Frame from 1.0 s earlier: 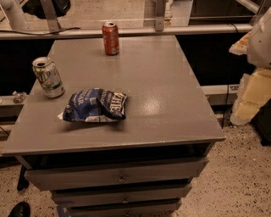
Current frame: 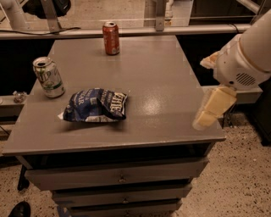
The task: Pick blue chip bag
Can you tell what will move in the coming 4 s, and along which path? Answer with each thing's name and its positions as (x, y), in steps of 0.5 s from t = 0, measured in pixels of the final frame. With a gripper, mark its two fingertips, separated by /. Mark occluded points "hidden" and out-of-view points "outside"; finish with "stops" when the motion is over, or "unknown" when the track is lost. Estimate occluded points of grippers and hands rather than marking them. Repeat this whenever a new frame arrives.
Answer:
blue chip bag: (95, 106) (95, 106) (95, 106) (95, 106) (95, 106) (93, 107) (87, 111) (99, 102) (110, 92)
robot gripper: (197, 126)/(202, 63) (165, 122)/(178, 68) (138, 119)/(156, 70) (116, 125)/(137, 75) (98, 133)/(119, 82) (90, 126)/(107, 90) (91, 115)/(98, 98) (102, 103)/(109, 89) (113, 91)/(120, 80)

